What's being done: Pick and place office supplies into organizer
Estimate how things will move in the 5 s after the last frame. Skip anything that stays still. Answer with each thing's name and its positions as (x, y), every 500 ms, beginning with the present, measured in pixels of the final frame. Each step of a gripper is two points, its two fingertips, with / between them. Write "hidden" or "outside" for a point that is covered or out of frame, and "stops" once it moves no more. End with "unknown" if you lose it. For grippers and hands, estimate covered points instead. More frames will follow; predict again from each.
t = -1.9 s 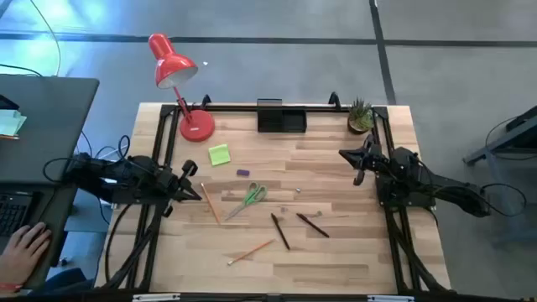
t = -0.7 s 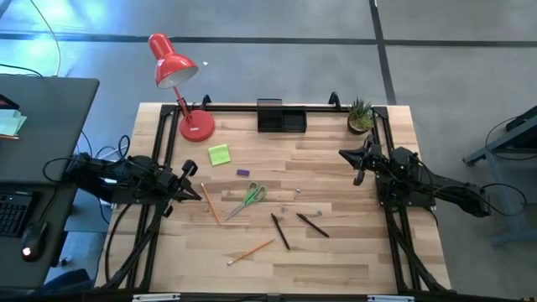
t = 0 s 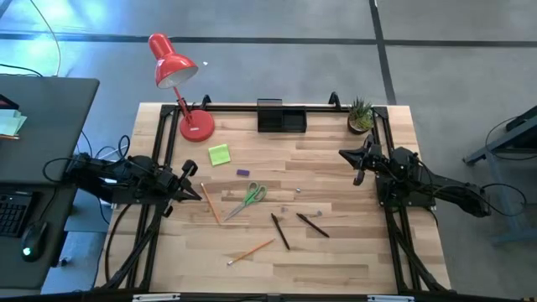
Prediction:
robot's left gripper: (201, 199)/(201, 199) (201, 199)/(201, 199) (201, 199)/(201, 199) (201, 199)/(201, 199) (202, 197)/(202, 197) (205, 185)/(205, 185) (210, 168)/(209, 170) (227, 173)/(227, 184) (225, 178)/(225, 188) (223, 179)/(222, 189) (218, 181)/(217, 191)
robot's right gripper: (339, 152)/(339, 152) (339, 152)/(339, 152) (339, 152)/(339, 152) (339, 152)/(339, 152) (339, 152)/(339, 152) (342, 146)/(342, 146) (336, 154)/(336, 153) (313, 185)/(315, 179) (305, 211)/(308, 205) (304, 219)/(307, 213) (306, 218)/(308, 212)

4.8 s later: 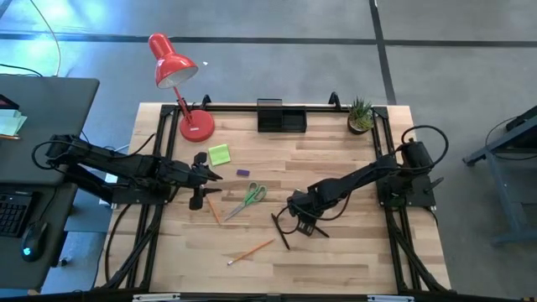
orange pencil: (211, 203) (211, 203) (211, 203) (211, 203) (210, 204) (210, 205) hidden hidden hidden (262, 115) (265, 95)
robot's left gripper: (222, 179)/(221, 189) (210, 185)/(213, 192) (206, 193)/(209, 197) (204, 194)/(209, 196) (205, 196)/(211, 197) (201, 197)/(207, 197) (201, 195)/(202, 196) (229, 181)/(229, 181) (258, 138)/(258, 138) (263, 109)/(263, 109) (265, 87)/(265, 87)
robot's right gripper: (306, 220)/(309, 214) (306, 217)/(308, 211) (309, 215)/(310, 208) (309, 206)/(308, 199) (308, 200)/(306, 193) (308, 197)/(307, 190) (310, 199)/(309, 193) (318, 190)/(319, 183) (311, 174)/(314, 167) (315, 152)/(321, 147) (325, 146)/(332, 142)

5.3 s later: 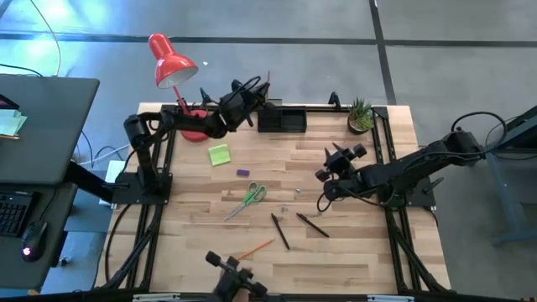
orange pencil: (268, 87) (268, 94) (271, 101) (275, 105) stops
black pen: (312, 225) (312, 225) (312, 225) (312, 225) (312, 225) (312, 225) hidden hidden hidden (284, 167) (284, 167)
robot's left gripper: (268, 83)/(268, 83) (266, 87)/(266, 87) (265, 93)/(270, 97) (269, 100)/(276, 107) (270, 145)/(273, 153) (259, 183)/(260, 188) (245, 215)/(245, 218) (246, 218)/(246, 219) (245, 218)/(245, 219) (250, 221)/(250, 222) (250, 219)/(250, 220)
robot's right gripper: (326, 147)/(332, 143) (326, 146)/(332, 142) (323, 152)/(329, 147) (317, 177)/(320, 171) (310, 208)/(311, 201) (311, 221)/(312, 213) (307, 223)/(308, 216) (308, 218)/(308, 217) (301, 205)/(301, 204) (295, 153)/(295, 153) (294, 166)/(295, 163)

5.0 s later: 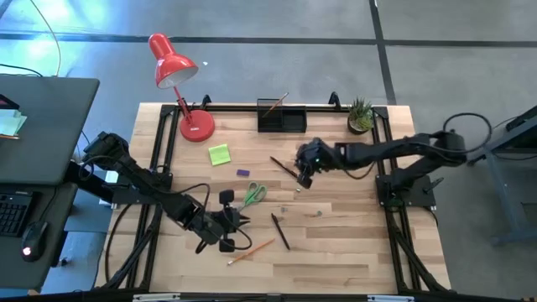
black pen: (284, 167) (284, 167) (287, 167) (287, 167) (288, 167) (288, 167) (288, 169) (290, 177) (290, 177) (290, 177) hidden
robot's left gripper: (250, 219)/(250, 220) (249, 221)/(249, 222) (265, 200)/(265, 202) (285, 176)/(284, 184) (292, 164)/(290, 172) (291, 161)/(289, 169) (292, 170)/(291, 173) (293, 183)/(292, 184) (294, 176)/(291, 183) (295, 176)/(293, 183) (293, 180)/(292, 182)
robot's right gripper: (294, 166)/(295, 163) (291, 174)/(293, 168) (300, 180)/(302, 175) (310, 192)/(311, 186) (314, 200)/(315, 193) (316, 205)/(317, 199) (317, 208)/(318, 202) (317, 211)/(318, 204) (318, 214)/(319, 207) (320, 218)/(320, 211) (320, 222)/(321, 216)

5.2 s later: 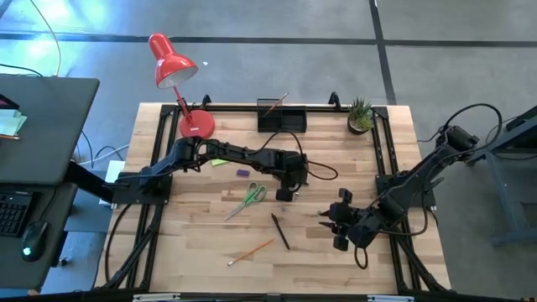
black pen: hidden hidden hidden (288, 92) (277, 94) (274, 106) stops
robot's left gripper: (294, 180)/(294, 181) (304, 145)/(304, 145) (306, 100)/(306, 100) (287, 88)/(287, 88) (280, 94)/(280, 94) (276, 95)/(280, 99) (276, 101)/(279, 106) (275, 150)/(275, 153) (264, 171)/(264, 171) (259, 180)/(259, 181) (259, 185)/(259, 186)
robot's right gripper: (320, 223)/(321, 216) (320, 215)/(321, 208) (317, 210)/(319, 204) (316, 208)/(318, 202) (315, 208)/(317, 202) (315, 208)/(317, 202) (314, 210)/(316, 204) (324, 217)/(324, 211) (323, 212)/(321, 206) (323, 216)/(319, 211) (322, 217)/(318, 212)

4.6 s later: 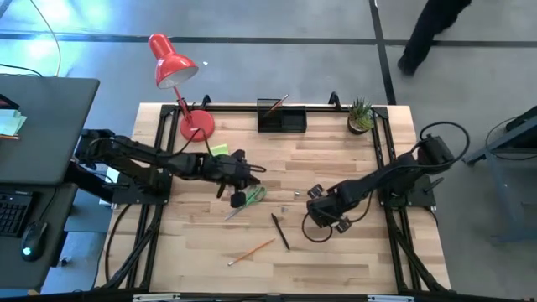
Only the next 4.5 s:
robot's right gripper: (324, 216)/(320, 211) (322, 217)/(318, 212) (313, 222)/(312, 216) (313, 219)/(314, 213) (314, 222)/(315, 213) (316, 222)/(316, 218) (317, 221)/(317, 219) (298, 189)/(298, 187) (279, 132)/(279, 129) (273, 126)/(274, 123)

